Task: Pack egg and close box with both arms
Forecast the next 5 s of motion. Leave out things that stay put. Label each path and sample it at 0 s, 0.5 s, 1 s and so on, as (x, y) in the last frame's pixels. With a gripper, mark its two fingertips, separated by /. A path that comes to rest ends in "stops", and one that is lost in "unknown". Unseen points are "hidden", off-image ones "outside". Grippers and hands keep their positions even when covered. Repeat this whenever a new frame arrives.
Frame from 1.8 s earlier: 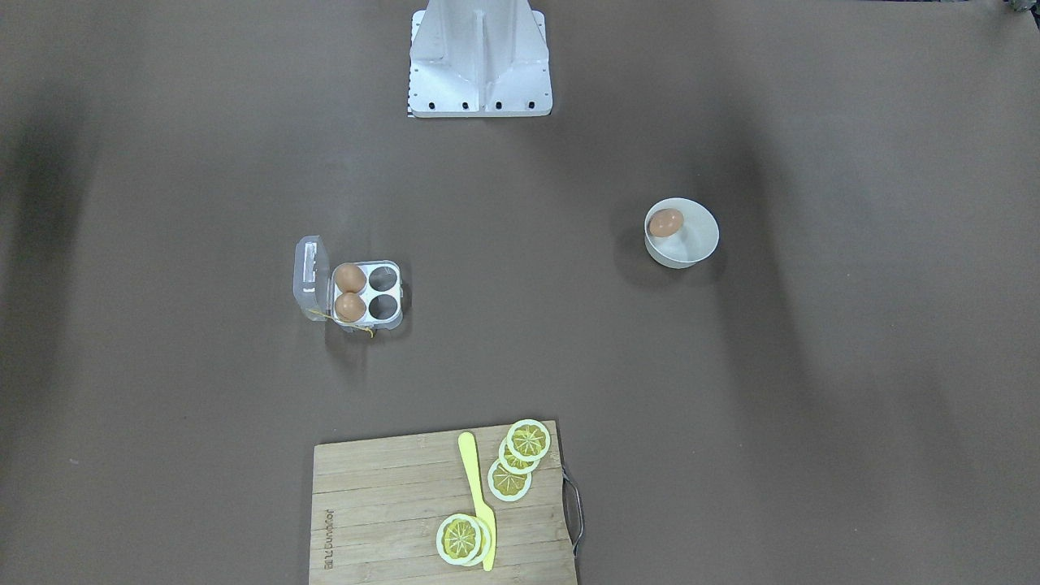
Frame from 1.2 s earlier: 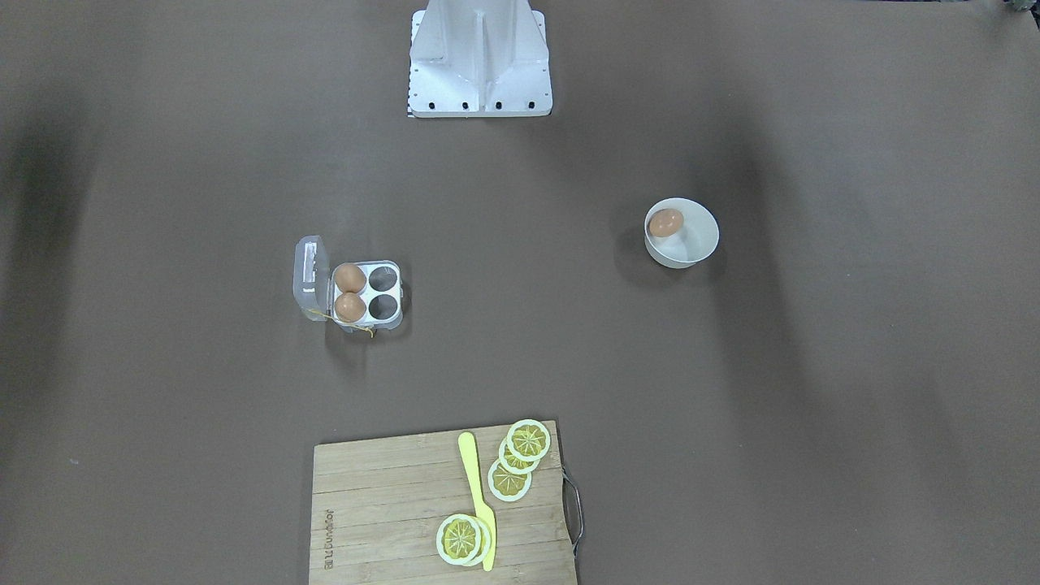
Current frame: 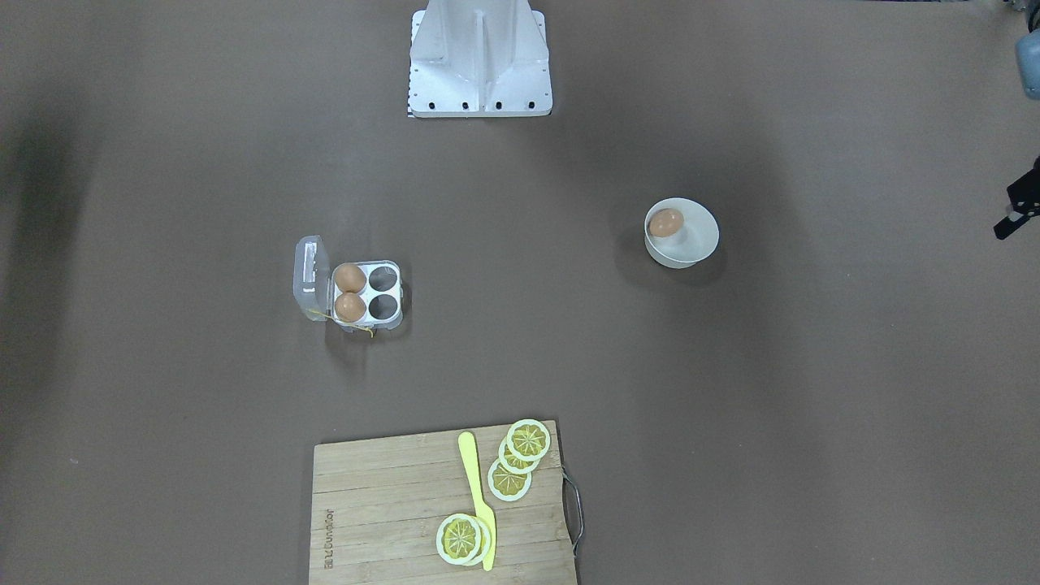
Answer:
robot's left gripper: outside/(995, 234) (918, 286)/(859, 247) (789, 281)/(743, 237) (734, 262)/(699, 223) (712, 253)/(680, 215) (701, 246)/(671, 209) (689, 246)/(661, 210) (682, 251)/(655, 215) stops

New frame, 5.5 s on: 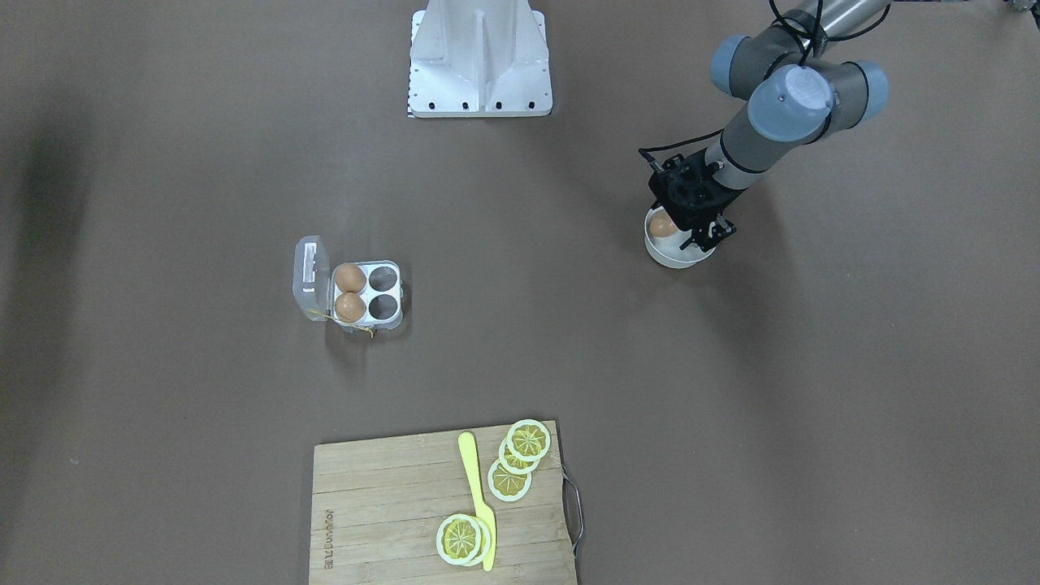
brown egg: (665, 224) (665, 224) (665, 224) (665, 224) (666, 225) (668, 228) (670, 231) (670, 232) (671, 232) (624, 231) (578, 230)
robot's left gripper: (674, 250)/(648, 213) (674, 249)/(648, 214) (672, 248)/(649, 215) (674, 247)/(652, 217) (675, 248)/(653, 218) (675, 250)/(653, 220) (676, 254)/(654, 224) (674, 253)/(657, 229) (670, 248)/(655, 226) (662, 230)/(647, 207) (594, 239)/(576, 214)

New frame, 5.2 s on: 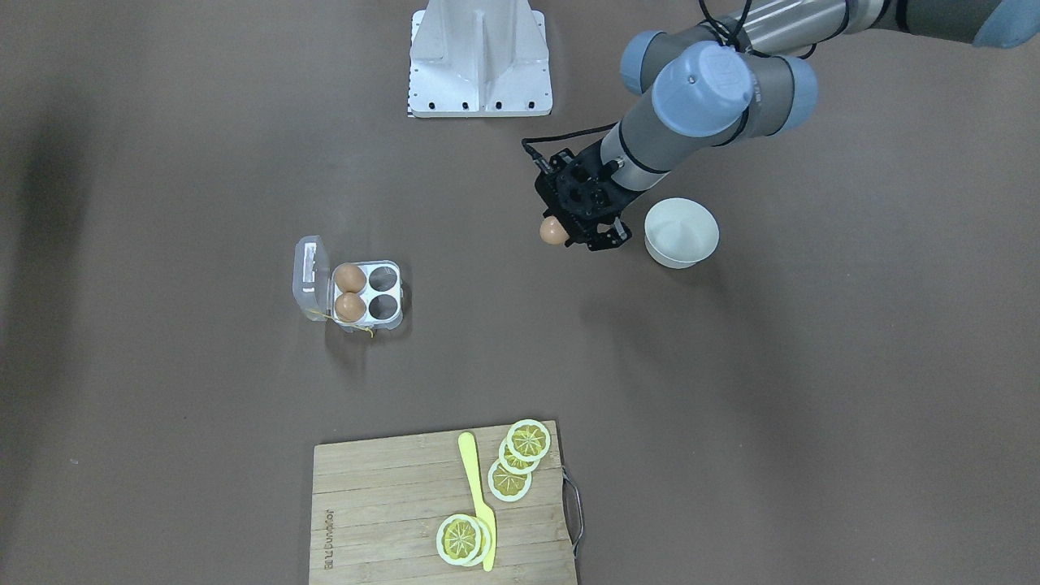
brown egg: (556, 229) (496, 244) (436, 258) (376, 273) stops
robot's left gripper: (555, 249)/(535, 223) (472, 269)/(451, 243) (395, 286)/(374, 261) (377, 294)/(355, 271) (388, 295)/(366, 273) (387, 292)/(367, 270) (386, 291)/(365, 270) (389, 294)/(357, 262) (392, 293)/(351, 257) (459, 307)/(405, 270) (590, 311)/(531, 278)

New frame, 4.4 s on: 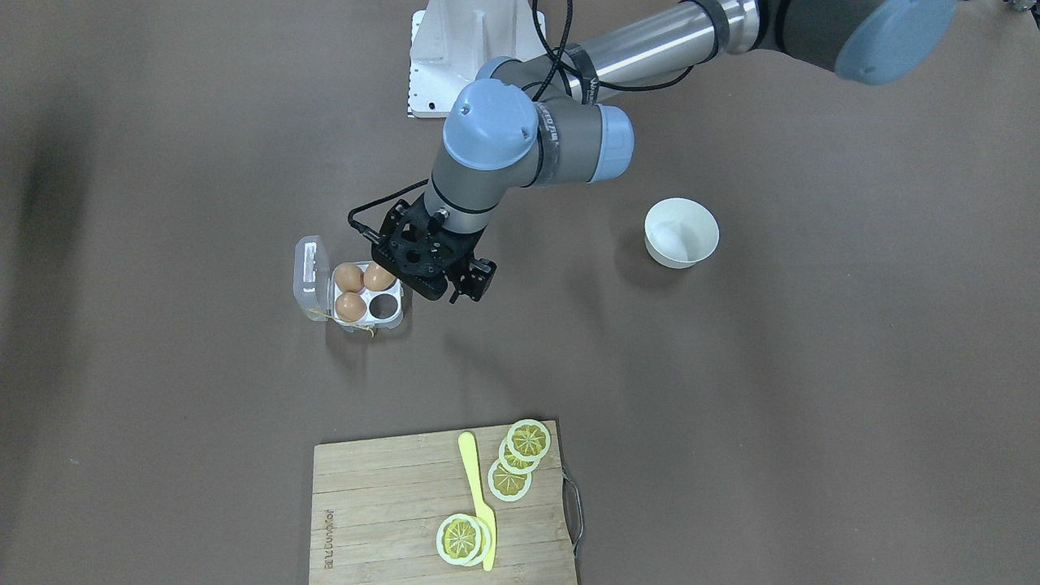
clear plastic egg box: (348, 286) (348, 286) (348, 286) (348, 286) (348, 286) (353, 287) (363, 290) (372, 290) stops
robot's left gripper: (441, 305)/(388, 268) (564, 312)/(506, 278) (696, 308)/(635, 281) (834, 311)/(771, 288) (971, 285)/(906, 270) outside/(1017, 262) outside outside outside outside outside
robot's right gripper: outside outside outside (58, 318)/(58, 318) (158, 321)/(158, 321) (237, 317)/(237, 317) (284, 330)/(284, 330) (328, 326)/(328, 326) (325, 332)/(315, 336) (193, 356)/(130, 377) outside

